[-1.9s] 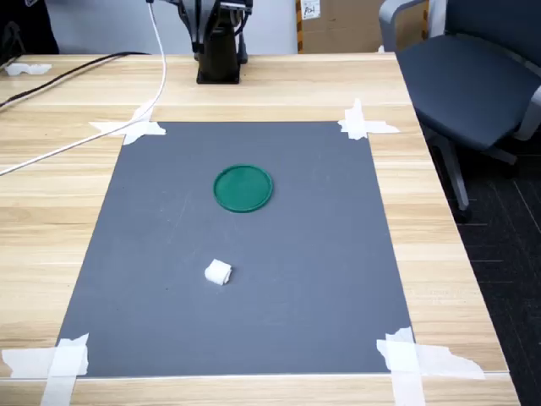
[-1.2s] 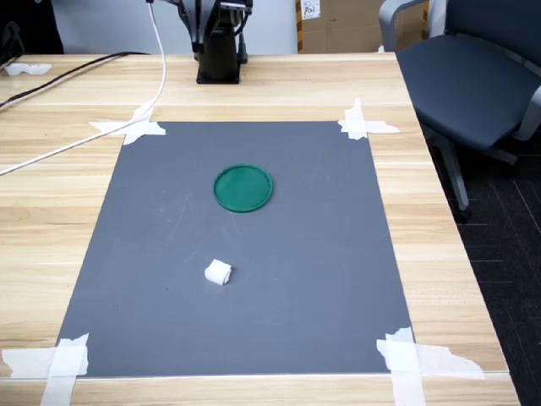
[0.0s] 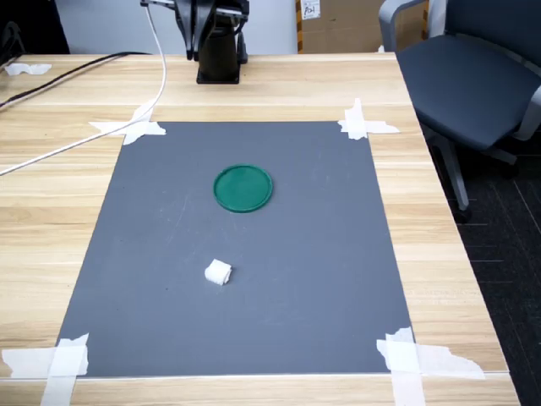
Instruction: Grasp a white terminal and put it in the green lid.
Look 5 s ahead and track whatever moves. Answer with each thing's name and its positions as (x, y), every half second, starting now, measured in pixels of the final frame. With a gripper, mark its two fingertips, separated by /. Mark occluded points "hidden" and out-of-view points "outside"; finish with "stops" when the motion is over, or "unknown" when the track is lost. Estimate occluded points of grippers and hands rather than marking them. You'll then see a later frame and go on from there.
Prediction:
gripper: (196, 60)/(196, 60) (182, 73)/(182, 73) (173, 90)/(173, 90) (170, 120)/(170, 120) (184, 150)/(184, 150) (194, 157)/(194, 157) (180, 181)/(180, 181) (189, 186)/(183, 191) (218, 194)/(169, 231) (232, 211)/(193, 252) (228, 231)/(197, 273)

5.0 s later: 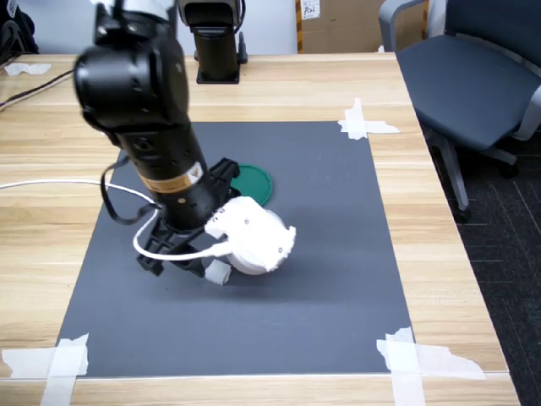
white terminal block: (218, 271) (218, 271) hidden (222, 186) (225, 150) (233, 142) (244, 158) (240, 165) (238, 178) (233, 186) (228, 193)
gripper: (228, 231)/(197, 273) (233, 248)/(204, 289) (226, 261)/(213, 278) (223, 206)/(206, 222) (228, 140)/(215, 152) (233, 130)/(220, 141) (245, 153)/(235, 166) (241, 160)/(232, 173) (243, 160)/(229, 177) (245, 156)/(227, 179) (244, 126)/(223, 137)

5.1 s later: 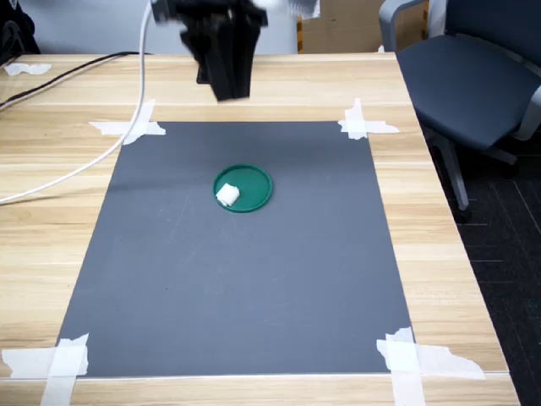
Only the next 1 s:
gripper: (242, 105)/(225, 109) outside (173, 1)/(173, 1)

